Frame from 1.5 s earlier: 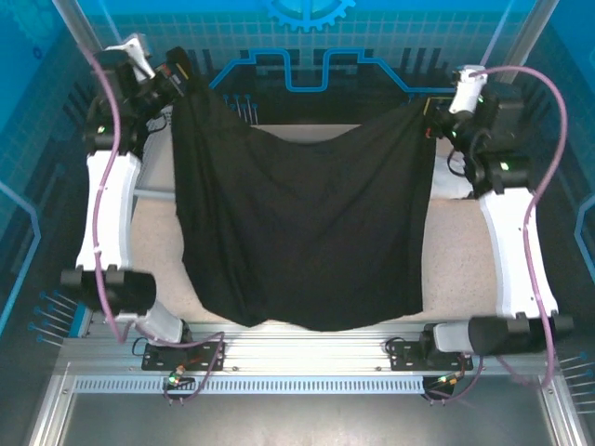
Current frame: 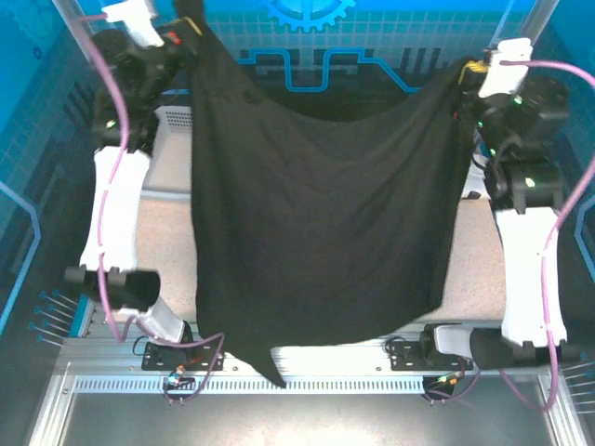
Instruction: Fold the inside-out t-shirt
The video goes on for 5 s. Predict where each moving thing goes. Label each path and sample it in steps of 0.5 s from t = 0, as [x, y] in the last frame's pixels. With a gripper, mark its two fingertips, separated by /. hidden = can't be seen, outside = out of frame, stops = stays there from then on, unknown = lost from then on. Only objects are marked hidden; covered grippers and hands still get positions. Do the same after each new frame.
black t-shirt: [318, 214] [312, 212] [306, 210] [304, 210] [303, 210] [300, 211] [296, 213] stops
robot's left gripper: [190, 19]/[190, 19] [241, 83]/[253, 80] [255, 143]/[272, 135] [320, 239]/[338, 249] [365, 248]/[375, 266] [366, 256]/[366, 256] [328, 266]/[329, 266] [327, 266]/[327, 266] [327, 267]/[327, 267] [320, 266]/[320, 266] [321, 267]/[322, 267]
robot's right gripper: [473, 65]/[473, 65] [399, 92]/[406, 92] [399, 178]/[414, 179] [409, 239]/[423, 241] [414, 239]/[415, 239] [401, 230]/[402, 230] [357, 228]/[359, 229] [366, 232]/[376, 233] [350, 240]/[361, 240] [355, 232]/[356, 232] [369, 224]/[370, 223]

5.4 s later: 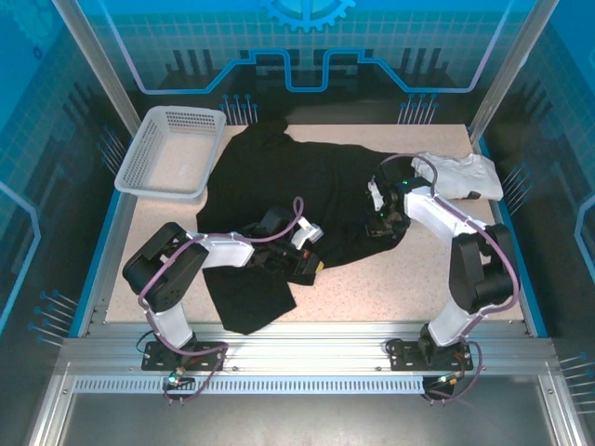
black t-shirt: [293, 216] [293, 216] [293, 216] [293, 216] [293, 215] [292, 215] [293, 216] [293, 216] [298, 207] [302, 202] [302, 201]
robot's left gripper: [321, 267]/[322, 267] [321, 267]/[322, 267] [322, 267]/[322, 267] [322, 267]/[322, 267] [323, 265]/[323, 266] [336, 255]/[336, 255] [313, 246]/[323, 249] [262, 266]/[279, 265] [299, 232]/[314, 231] [273, 266]/[292, 269] [259, 294]/[275, 297]
robot's right gripper: [373, 231]/[381, 230] [353, 233]/[364, 228] [351, 227]/[359, 222] [354, 229]/[361, 225] [367, 227]/[367, 227] [381, 232]/[381, 232] [388, 230]/[388, 230] [387, 223]/[387, 223] [395, 220]/[395, 220] stops

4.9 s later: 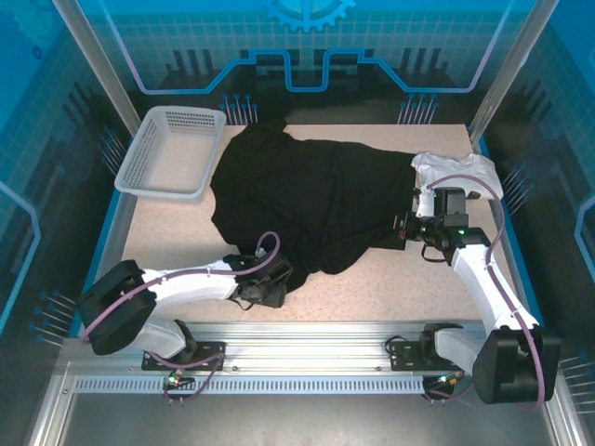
black t-shirt: [302, 202] [302, 201] [303, 200] [304, 200] [313, 189] [302, 172] [299, 203] [306, 220] [304, 213] stops
robot's left gripper: [259, 294]/[277, 298] [267, 294]/[267, 294] [239, 220]/[239, 220] [120, 136]/[121, 136] [190, 78]/[191, 78] [123, 73]/[123, 73] [42, 75]/[43, 75] [217, 38]/[217, 38] [245, 103]/[263, 101] [252, 182]/[271, 174] [232, 259]/[254, 252]
robot's right gripper: [397, 222]/[397, 222] [398, 222]/[398, 222] [406, 202]/[406, 202] [478, 147]/[479, 147] [440, 104]/[441, 104] [482, 104]/[482, 104] [550, 132]/[551, 132] [457, 88]/[457, 88] [400, 119]/[411, 119] [402, 204]/[420, 207] [417, 263]/[433, 271]

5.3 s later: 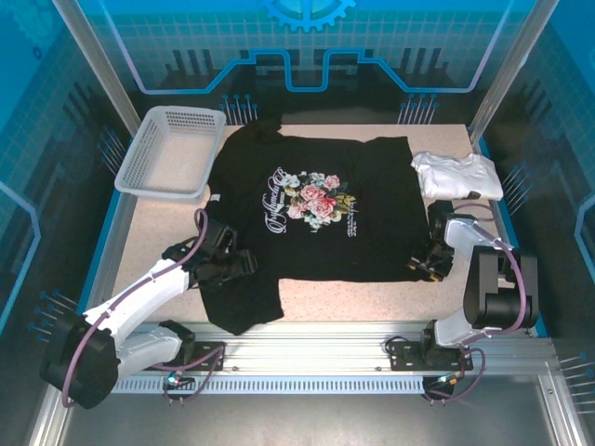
black t-shirt: [303, 215] [302, 215] [302, 214] [302, 214] [304, 203] [305, 188] [295, 207] [292, 215] [295, 215] stops
robot's left gripper: [227, 274]/[250, 266] [218, 310]/[241, 302] [211, 321]/[232, 313] [227, 315]/[231, 313] [228, 289]/[228, 289] [202, 180]/[202, 180] [68, 140]/[68, 140] [186, 38]/[186, 38] [249, 123]/[265, 121] [238, 151]/[255, 138] [240, 228]/[259, 217]
robot's right gripper: [415, 268]/[430, 276] [411, 264]/[411, 264] [406, 259]/[406, 259] [407, 258]/[407, 258] [411, 247]/[412, 247] [431, 179]/[431, 179] [524, 159]/[525, 159] [474, 107]/[475, 107] [385, 132]/[397, 134] [384, 183]/[402, 186] [419, 257]/[437, 264]

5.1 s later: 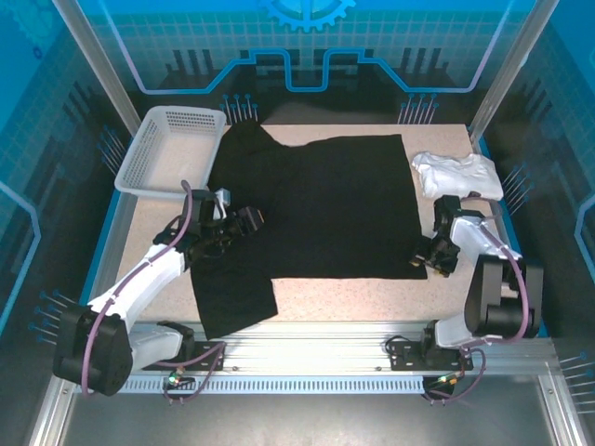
black t-shirt: [298, 215] [301, 215] [303, 216] [303, 216] [303, 216] [303, 215] [303, 213] [304, 208] [306, 194] stops
robot's left gripper: [240, 230]/[260, 220] [238, 237]/[259, 227] [234, 269]/[258, 261] [216, 311]/[237, 302] [201, 316]/[220, 305] [215, 312]/[224, 306] [224, 302]/[224, 301] [213, 265]/[213, 264] [210, 226]/[210, 225] [214, 216]/[214, 215] [218, 195]/[221, 193]
robot's right gripper: [418, 264]/[434, 272] [421, 275]/[422, 275] [427, 273]/[427, 273] [424, 266]/[424, 266] [419, 260]/[419, 260] [419, 258]/[420, 258] [423, 261]/[423, 261] [430, 253]/[430, 253] [428, 234]/[429, 235] [423, 220]/[424, 220] [415, 197]/[419, 200]

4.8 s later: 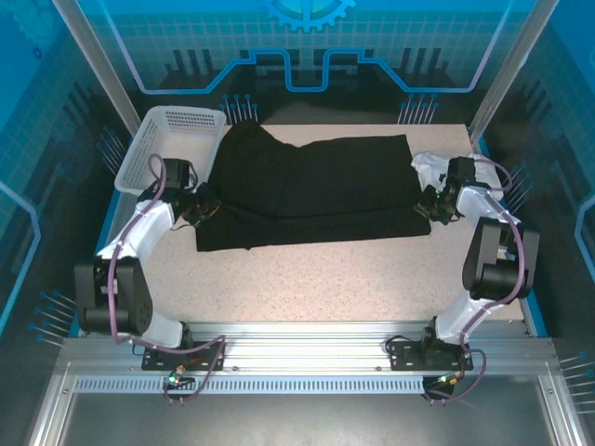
black t-shirt: [308, 190] [307, 188] [307, 188] [310, 192] [314, 213] stops
robot's left gripper: [216, 206]/[216, 206] [210, 192]/[221, 178] [223, 223]/[236, 211] [222, 237]/[236, 226] [224, 263]/[238, 251] [225, 260]/[239, 248] [225, 261]/[239, 249] [223, 258]/[240, 246] [241, 259]/[259, 253] [218, 265]/[230, 255] [219, 268]/[229, 259]
robot's right gripper: [418, 209]/[419, 210] [411, 188]/[420, 194] [387, 215]/[396, 218] [392, 229]/[401, 232] [398, 250]/[409, 254] [393, 235]/[403, 238] [388, 217]/[397, 219] [382, 212]/[393, 214] [327, 233]/[338, 231] [264, 252]/[272, 241] [252, 270]/[257, 260]

